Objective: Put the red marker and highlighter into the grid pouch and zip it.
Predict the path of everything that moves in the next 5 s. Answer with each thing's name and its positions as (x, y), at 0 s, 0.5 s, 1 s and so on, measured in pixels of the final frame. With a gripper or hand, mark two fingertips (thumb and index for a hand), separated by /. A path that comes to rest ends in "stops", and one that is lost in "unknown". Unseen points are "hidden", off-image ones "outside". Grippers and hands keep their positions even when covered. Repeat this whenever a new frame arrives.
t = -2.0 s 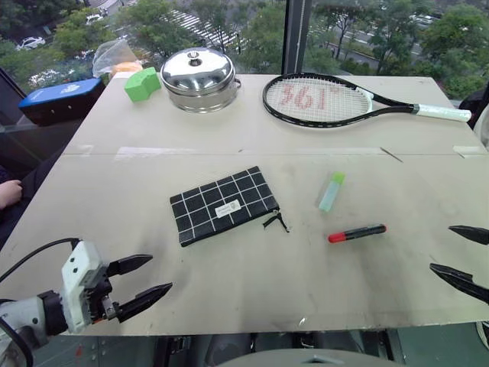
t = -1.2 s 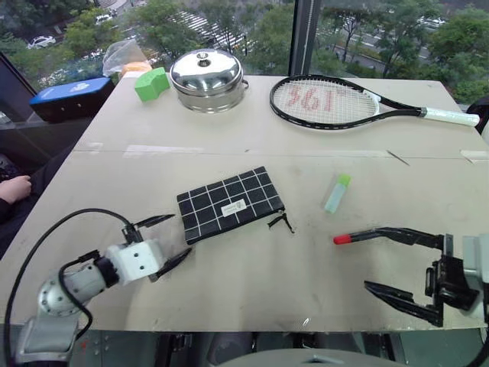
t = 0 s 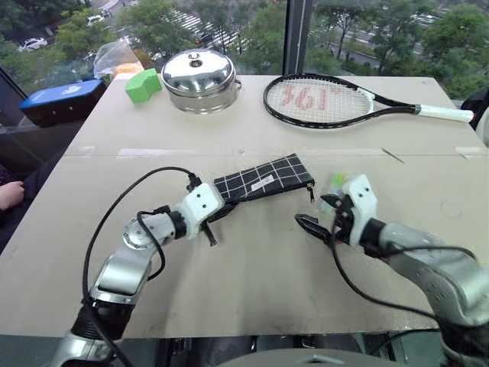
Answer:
black grid pouch: (264, 180) (268, 179) (270, 177) (284, 176) (285, 173) (282, 175) (278, 175) (275, 171) (271, 168) (268, 164) (279, 167)
green highlighter: (334, 193) (334, 193) hidden (334, 193) (334, 193) (334, 193) (334, 193) (334, 193) (334, 193) (334, 193) (296, 177)
left gripper: (233, 197)/(238, 203) (240, 196)/(245, 203) (243, 196)/(248, 202) (254, 191)/(258, 196) (255, 189)/(259, 193) (254, 188)/(258, 192) (253, 187)/(257, 192) (251, 185)/(255, 190) (247, 181)/(251, 186) (243, 177)/(248, 182) (254, 180)/(258, 184)
right gripper: (320, 196)/(295, 217) (307, 185)/(300, 190) (296, 189)/(293, 193) (258, 195)/(256, 199) (288, 199)/(285, 205) (295, 185)/(291, 192) (280, 175)/(276, 187) (290, 164)/(283, 188) (313, 176)/(307, 192) (336, 189)/(330, 196) (287, 173)/(287, 179)
human hand: (23, 183)/(23, 190) (18, 187)/(18, 194) (18, 187)/(18, 194) (17, 187)/(18, 194) (16, 189)/(16, 195) stops

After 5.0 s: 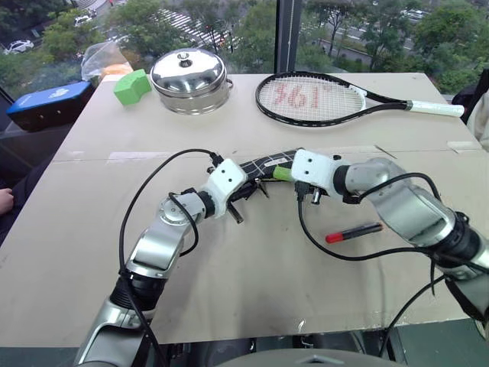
black grid pouch: (279, 167) (280, 167) (282, 170) (284, 173) (285, 177) (284, 179) (285, 182) (289, 177) (293, 171) (296, 178) (296, 178)
green highlighter: (296, 177) (303, 176) (311, 183) hidden hidden (293, 180) (295, 183) hidden hidden hidden hidden
red-capped marker: (356, 233) (356, 233) (356, 233) (356, 233) (356, 233) (356, 233) (352, 223) hidden hidden hidden (301, 181)
left gripper: (254, 180)/(258, 184) (254, 181)/(258, 186) (255, 181)/(259, 185) (258, 183)/(262, 188) (263, 187)/(267, 193) (256, 188)/(260, 193) (253, 189)/(256, 194) (260, 187)/(263, 192) (268, 186)/(272, 191) (270, 184)/(274, 189) (267, 180)/(271, 186)
right gripper: (287, 173)/(287, 179) (296, 172)/(296, 180) (305, 179)/(305, 187) (299, 176)/(297, 189) (284, 168)/(278, 191) (339, 198)/(337, 225) (362, 220)/(360, 229) (324, 199)/(323, 207) (284, 174)/(283, 180) (288, 180)/(281, 198) (286, 198)/(273, 215)

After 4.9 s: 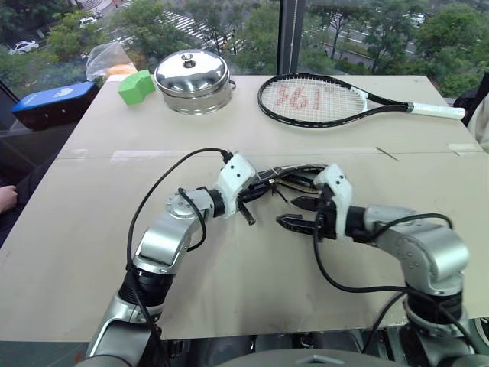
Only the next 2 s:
right gripper: (290, 201)/(276, 219) (267, 186)/(260, 196) (264, 186)/(261, 190) (330, 185)/(328, 189) (358, 187)/(356, 191)

